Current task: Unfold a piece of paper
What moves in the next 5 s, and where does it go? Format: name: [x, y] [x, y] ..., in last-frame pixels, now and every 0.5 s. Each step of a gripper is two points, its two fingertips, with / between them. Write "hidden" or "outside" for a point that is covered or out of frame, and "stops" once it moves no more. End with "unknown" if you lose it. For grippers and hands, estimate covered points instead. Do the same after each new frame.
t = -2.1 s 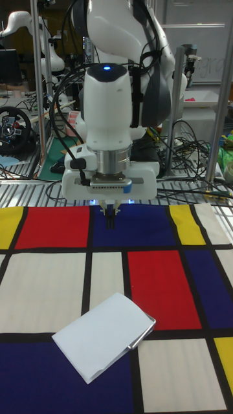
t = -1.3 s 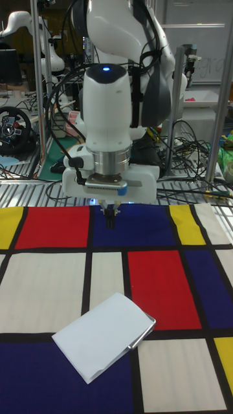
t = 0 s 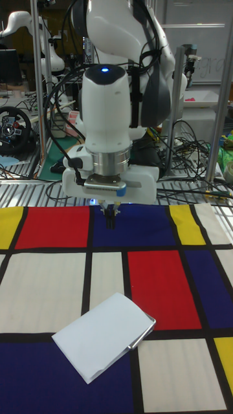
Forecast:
robot gripper: [108, 228]/[113, 228] [105, 231]/[110, 231] [102, 233]/[106, 234] [99, 235]/[104, 236] [99, 235]/[103, 236] [98, 235]/[102, 236] [97, 235]/[102, 236] [99, 246]/[103, 247] [101, 257]/[105, 259] [103, 268]/[108, 269] [106, 278]/[111, 280]

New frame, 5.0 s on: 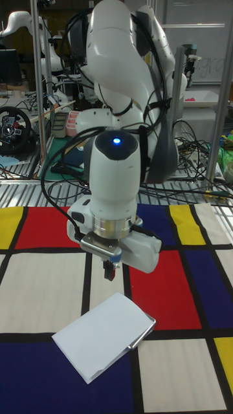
robot gripper: [106, 278]/[111, 280] [106, 282]/[111, 284] [107, 287]/[111, 289] [107, 289]/[111, 292] [107, 288]/[111, 291] [109, 295]/[113, 297] [113, 312]/[117, 314] [113, 329]/[117, 333] [111, 334]/[116, 338] [106, 331]/[120, 342] [101, 326]/[127, 346]

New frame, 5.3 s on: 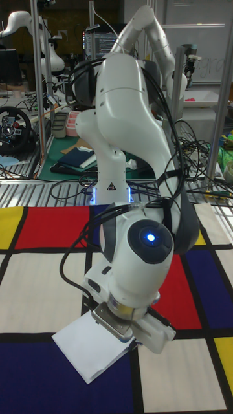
robot gripper: [97, 323]/[130, 349] [98, 325]/[129, 352] [99, 328]/[127, 355] [106, 335]/[120, 349] [111, 339]/[115, 343] [110, 336]/[114, 340] [109, 333]/[113, 337] [107, 329]/[111, 333] [104, 325]/[108, 329] [101, 320]/[104, 324] [94, 314]/[98, 318]

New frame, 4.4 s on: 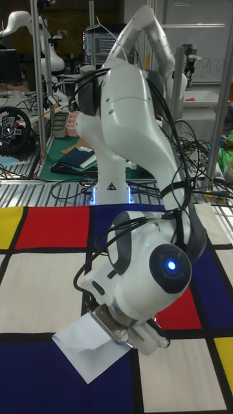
white sheet of paper: [101, 336] [100, 335] [99, 334] [97, 331] [94, 326] [92, 325] [92, 324] [91, 323] [90, 323] [89, 322] [88, 322]
robot gripper: [102, 322]/[106, 325] [96, 315]/[99, 319] [89, 309]/[93, 313] [83, 301]/[87, 305] [76, 293]/[80, 296] [74, 291]/[78, 294] [74, 290]/[78, 292] [73, 289]/[77, 291] [73, 288]/[77, 290] [72, 287]/[76, 288] [72, 286]/[76, 287]

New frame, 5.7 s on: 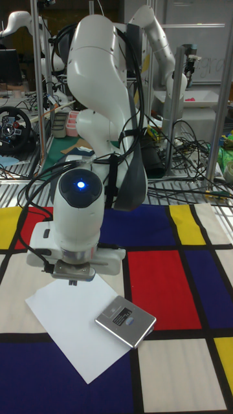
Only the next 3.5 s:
robot gripper: [71, 285]/[75, 285] [73, 286]/[78, 286] [78, 275]/[83, 275] [92, 251]/[97, 251] [98, 248]/[103, 249] [98, 244]/[103, 245] [95, 239]/[100, 239] [101, 236]/[105, 236]

